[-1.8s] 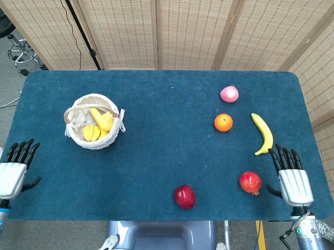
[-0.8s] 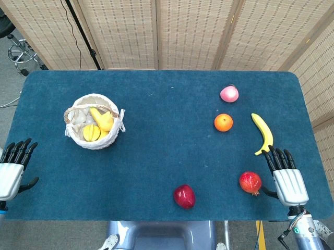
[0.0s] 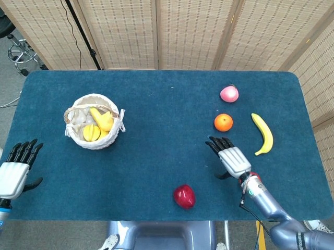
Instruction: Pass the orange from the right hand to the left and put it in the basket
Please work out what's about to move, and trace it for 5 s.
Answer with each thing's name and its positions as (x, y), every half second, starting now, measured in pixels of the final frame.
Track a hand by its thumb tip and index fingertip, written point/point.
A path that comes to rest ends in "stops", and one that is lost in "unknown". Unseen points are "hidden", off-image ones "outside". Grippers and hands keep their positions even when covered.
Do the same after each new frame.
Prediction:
orange: (223, 122) (223, 122) (223, 122) (223, 123) (224, 125) (220, 131) (203, 144) (186, 155) (179, 152) stops
right robot hand: (216, 176)/(206, 142) (199, 154)/(189, 122) (201, 140)/(193, 109) (211, 136)/(205, 114) (217, 133)/(216, 119) (212, 136)/(218, 128) (195, 150)/(202, 141) (178, 161)/(186, 152) (172, 160)/(172, 142) (177, 166)/(166, 132) (222, 169)/(215, 138)

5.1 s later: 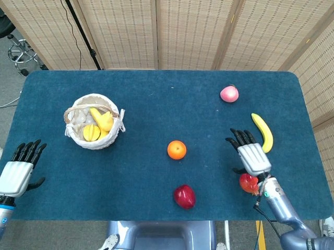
orange: (177, 150) (177, 150) (177, 150) (177, 150) (177, 150) (177, 150) (177, 150) (177, 148) (174, 142) (152, 134) (119, 131)
left robot hand: (45, 178)/(46, 144) (49, 176)/(51, 142) (81, 171)/(90, 139) (122, 172)/(137, 143) (145, 166)/(160, 138) (157, 163)/(173, 137) (165, 160)/(181, 136) (171, 155)/(183, 139) (167, 150)/(178, 133) (145, 142)/(157, 125) (111, 139)/(125, 122)
right robot hand: (233, 169)/(226, 139) (272, 177)/(273, 148) (274, 183)/(279, 155) (277, 182)/(283, 154) (279, 183)/(285, 154) (278, 184)/(283, 155) (276, 184)/(281, 156) (277, 184)/(282, 157) (275, 185)/(280, 158) stops

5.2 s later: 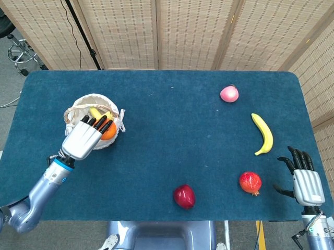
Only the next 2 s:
orange: (106, 130) (83, 130) (77, 124) (85, 117) (85, 116)
left robot hand: (98, 137)/(112, 121) (76, 139)/(89, 121) (69, 137)/(81, 117) (71, 146)/(82, 116) (61, 158)/(61, 122)
right robot hand: (274, 186)/(278, 159) (276, 185)/(280, 158) (273, 185)/(277, 159) (272, 186)/(275, 159) (269, 187)/(270, 158)

